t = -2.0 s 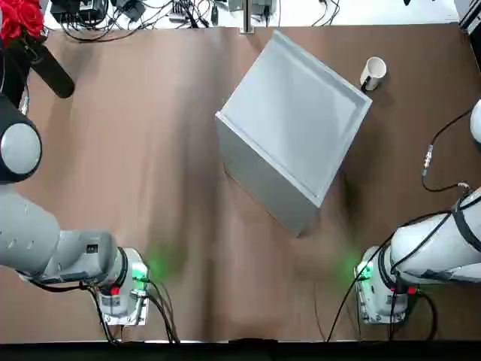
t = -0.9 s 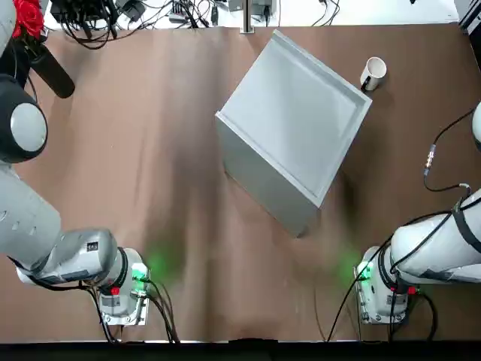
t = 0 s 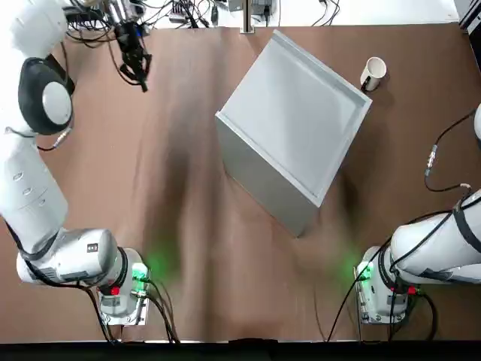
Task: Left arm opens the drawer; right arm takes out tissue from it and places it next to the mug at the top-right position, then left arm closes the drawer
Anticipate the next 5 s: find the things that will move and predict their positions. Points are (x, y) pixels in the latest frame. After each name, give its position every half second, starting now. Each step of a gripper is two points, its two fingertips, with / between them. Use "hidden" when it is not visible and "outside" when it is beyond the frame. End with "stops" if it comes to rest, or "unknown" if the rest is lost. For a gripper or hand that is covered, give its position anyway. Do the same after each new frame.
left gripper: (145, 90)/(143, 87) (192, 95)/(186, 91) (221, 96)/(216, 93) (237, 102)/(231, 101) (242, 108)/(236, 109) (244, 110)/(238, 112) stops

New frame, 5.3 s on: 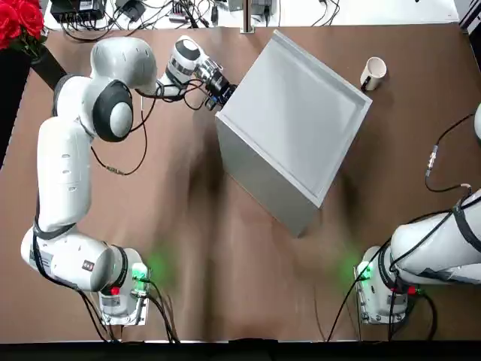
wooden drawer with grey front: hidden hidden hidden hidden (260, 108) (244, 97) (232, 88) (223, 81) stops
yellow-green tissue pack: hidden hidden hidden hidden hidden (247, 81) (239, 76) (231, 71) stops
left gripper: (243, 113)/(240, 114) (243, 115)/(240, 117) (243, 117)/(240, 119) (242, 117)/(240, 118) (236, 113)/(234, 114) (218, 100)/(216, 102) (205, 91)/(203, 93) (196, 85)/(194, 86) (196, 84)/(192, 87) (190, 80)/(184, 86) (171, 68)/(168, 75)

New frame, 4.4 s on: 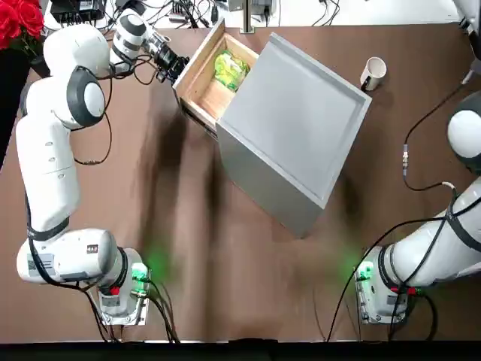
yellow-green tissue pack: (232, 71) (232, 71) (232, 71) (232, 71) (232, 71) (232, 71) (232, 72) (231, 74) (230, 73) (227, 73) (223, 64)
left gripper: (194, 83)/(188, 89) (175, 71)/(171, 77) (141, 26)/(136, 42) outside outside outside outside outside outside outside outside
right gripper: outside (298, 11)/(322, 15) (252, 18)/(275, 30) (232, 28)/(255, 42) (221, 43)/(244, 57) (219, 56)/(241, 69) (221, 62)/(239, 73) (224, 67)/(237, 75) (227, 64)/(234, 68) (225, 60)/(231, 63) (224, 48)/(229, 50)

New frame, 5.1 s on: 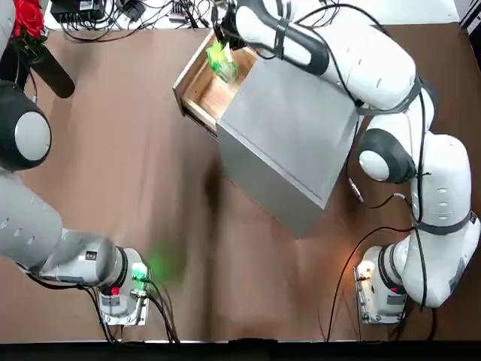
wooden drawer with grey front: (223, 81) (223, 81) (223, 81) (223, 81) (223, 81) (223, 81) (229, 86) (247, 98) hidden hidden hidden
yellow-green tissue pack: (222, 62) (220, 36) hidden hidden (357, 0) (350, 30) (345, 53) (344, 67) (343, 72) stops
left gripper: outside (133, 17)/(130, 18) (144, 49)/(142, 50) (170, 61)/(168, 62) (176, 58)/(174, 59) (188, 61)/(186, 63) (199, 65)/(198, 66) (221, 72)/(219, 74) (239, 80)/(237, 82) (244, 84)/(243, 85) (245, 84)/(243, 86)
right gripper: (223, 44)/(228, 47) (224, 18)/(229, 20) outside outside outside (350, 17)/(355, 19) (345, 40)/(349, 41) (343, 54)/(348, 55) (341, 62)/(347, 64) (334, 63)/(351, 66) (332, 50)/(352, 54)

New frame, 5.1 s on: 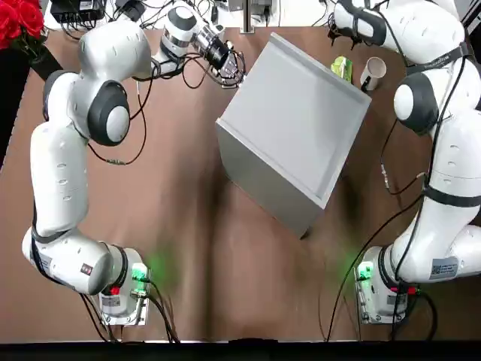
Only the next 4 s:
left gripper: (245, 84)/(243, 86) (245, 84)/(243, 85) (243, 80)/(242, 81) (208, 54)/(206, 55) (166, 33)/(165, 35) (130, 18)/(128, 20) outside outside outside
right gripper: (331, 46)/(352, 50) (346, 31)/(367, 34) (371, 15)/(395, 13) outside outside outside outside outside outside

